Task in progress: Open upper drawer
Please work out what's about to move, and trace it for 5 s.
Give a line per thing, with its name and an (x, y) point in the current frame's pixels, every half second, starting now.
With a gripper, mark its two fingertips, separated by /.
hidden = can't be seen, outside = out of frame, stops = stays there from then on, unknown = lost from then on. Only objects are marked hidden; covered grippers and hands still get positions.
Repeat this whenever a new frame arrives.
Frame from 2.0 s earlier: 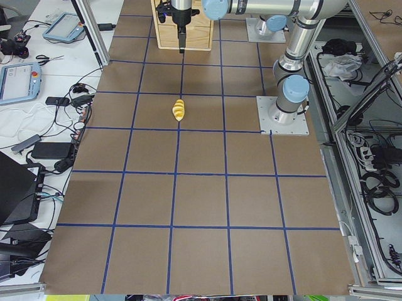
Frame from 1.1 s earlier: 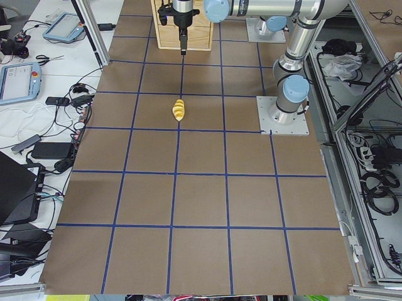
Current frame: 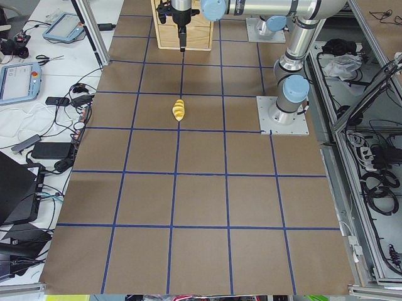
black gripper: (182, 52)/(183, 49) (183, 35)/(186, 31) (183, 31)/(186, 28) (183, 29)/(186, 26) (183, 27)/(185, 25) (182, 29)/(184, 26) (181, 30)/(183, 28) (180, 32)/(182, 29) (178, 34)/(180, 31) (176, 35)/(178, 33) (175, 37)/(177, 35)

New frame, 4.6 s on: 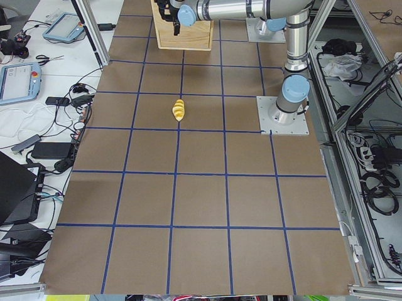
wooden upper drawer with black handle: (181, 13) (181, 15) (180, 16) (180, 17) (180, 19) stops
black gripper: (175, 36)/(178, 33) (174, 38)/(177, 36) (174, 40)/(176, 38) (172, 42)/(175, 39) (171, 43)/(174, 41) (170, 44)/(172, 42) (168, 45)/(171, 43) (170, 43)/(172, 41) (174, 38)/(175, 35) (177, 41)/(178, 38) (180, 48)/(180, 45)

